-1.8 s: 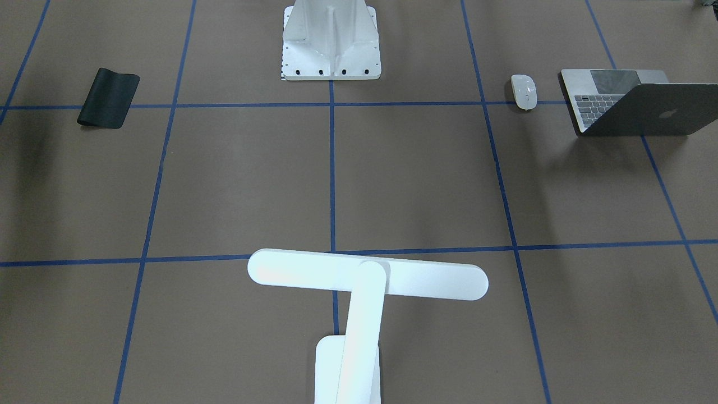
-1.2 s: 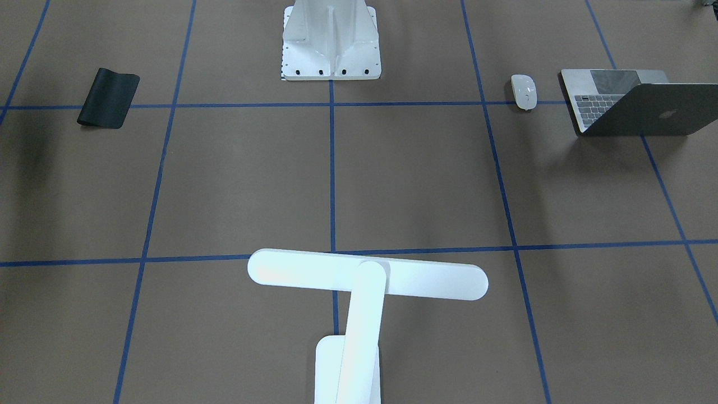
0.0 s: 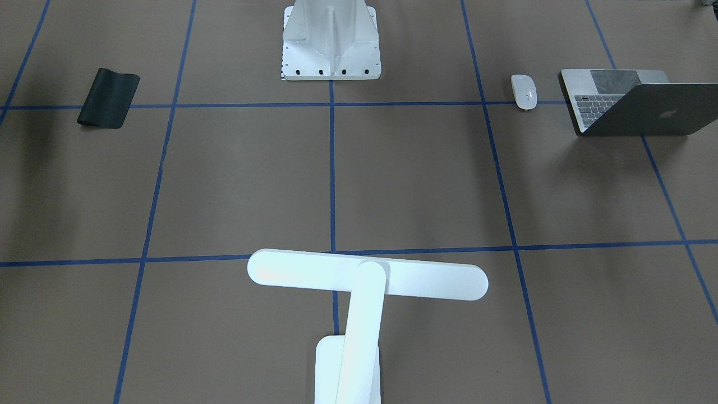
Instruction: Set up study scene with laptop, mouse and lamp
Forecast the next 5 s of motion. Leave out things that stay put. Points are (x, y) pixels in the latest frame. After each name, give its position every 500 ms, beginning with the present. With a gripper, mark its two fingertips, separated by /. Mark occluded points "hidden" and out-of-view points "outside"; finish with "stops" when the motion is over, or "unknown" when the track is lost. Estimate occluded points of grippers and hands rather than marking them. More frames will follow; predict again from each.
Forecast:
gray laptop: (639, 103) (639, 103) (639, 103) (639, 103) (639, 103) (639, 104) (638, 104) (637, 114) (637, 133) (630, 153) (563, 180)
robot's left gripper: outside outside outside (716, 69)/outside (712, 68)/outside (711, 71)/outside (708, 86)/(715, 104) (706, 105)/(707, 107) (710, 114)/(710, 115) outside (674, 147)/(675, 149)

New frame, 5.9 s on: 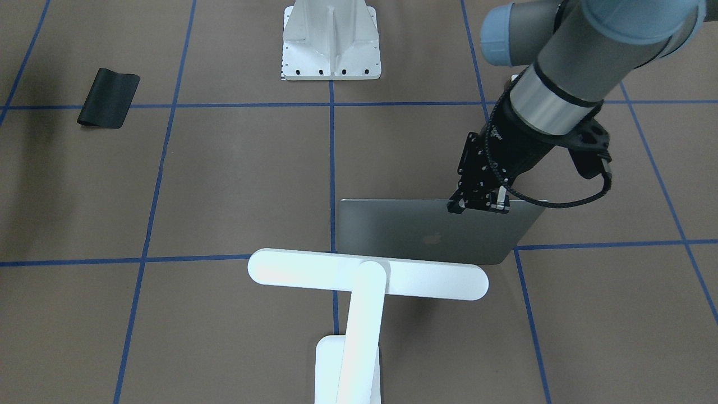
gray laptop: (436, 231) (392, 255) (365, 272) stops
robot's left gripper: (455, 207)/(456, 209) (392, 236)/(392, 238) (379, 271)/(379, 273) (388, 271)/(387, 274) (434, 211)/(426, 242) (488, 150)/(469, 169) (563, 130)/(533, 136) (608, 128)/(572, 127) (632, 125)/(595, 119) (640, 124)/(602, 116) (648, 123)/(610, 116)
robot's right gripper: outside outside outside outside outside outside outside (9, 107)/outside (61, 93)/(33, 96) (103, 90)/(72, 96) (114, 92)/(80, 96)

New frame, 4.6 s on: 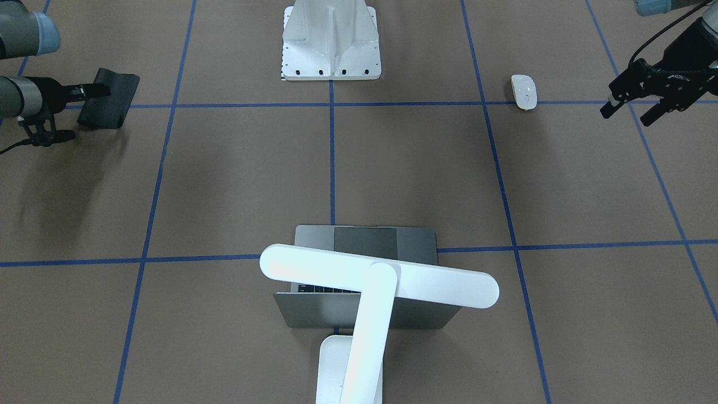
black mouse pad: (109, 98) (109, 98) (109, 98) (110, 99) (110, 112) (109, 138) (114, 158) (147, 179) (185, 207) (212, 225) (239, 243)
robot's left gripper: (642, 123)/(604, 116) (650, 123)/(612, 116) (654, 122)/(616, 114) (660, 120)/(622, 112) (670, 117)/(633, 108) (709, 126)/(670, 117) outside/(685, 129) outside/(691, 129) outside/(697, 127) stops
robot's right gripper: (108, 91)/(77, 96) (114, 91)/(79, 96) (107, 87)/(79, 90) (97, 83)/(96, 83) (93, 88)/(92, 88) (93, 116)/(92, 116) (121, 122)/(120, 122) (154, 147)/(153, 147) (194, 169)/(193, 169) (214, 181)/(212, 181) (221, 193)/(196, 195)

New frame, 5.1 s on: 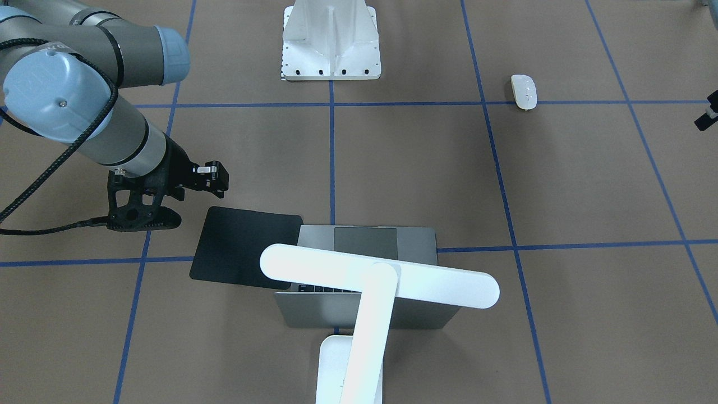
white mouse: (524, 92) (524, 92) (524, 92) (524, 92) (524, 92) (524, 92) (525, 92) (526, 93) (528, 94) (507, 101) (483, 109)
robot's left gripper: outside/(700, 127) outside/(692, 127) (676, 126)/(642, 131) (619, 126)/(584, 132) (570, 117)/(537, 122) (543, 100)/(510, 102) (542, 90)/(510, 91) (546, 90)/(513, 90) (541, 92)/(517, 92) (536, 90)/(515, 90) (524, 88)/(503, 86)
robot's right gripper: (219, 193)/(186, 196) (174, 206)/(125, 208) (74, 211)/(19, 217) (28, 202)/outside (19, 195)/outside (16, 193)/outside (10, 193)/outside (3, 193)/outside outside outside outside

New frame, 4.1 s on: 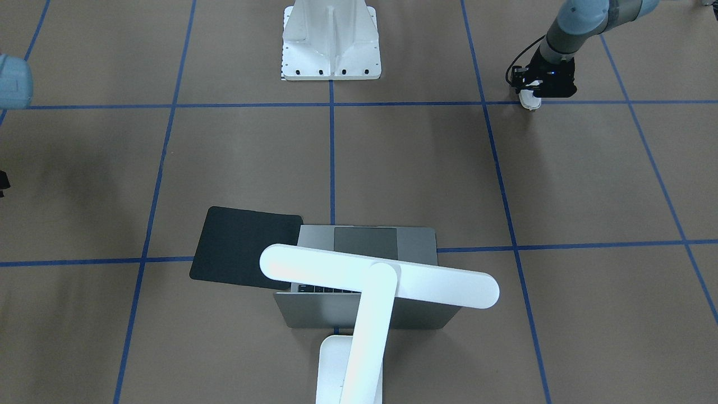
white mouse: (528, 94) (504, 102) (480, 110) (447, 127) (392, 164) (339, 193) (290, 209) (270, 217) (262, 218) (254, 219) (252, 219)
robot's left gripper: (540, 92)/(517, 92) (535, 89)/(514, 89) (520, 91)/(498, 89) (450, 127)/(427, 122) (400, 165)/(373, 160) (350, 201)/(323, 198) (298, 211)/(271, 208) (274, 216)/(248, 213) (269, 210)/(231, 205) (313, 222)/(270, 217) (429, 223)/(386, 220)
robot's right gripper: outside outside outside (1, 188)/outside (2, 186)/outside (5, 183)/outside (8, 174)/outside (6, 162)/outside (7, 163)/outside outside outside

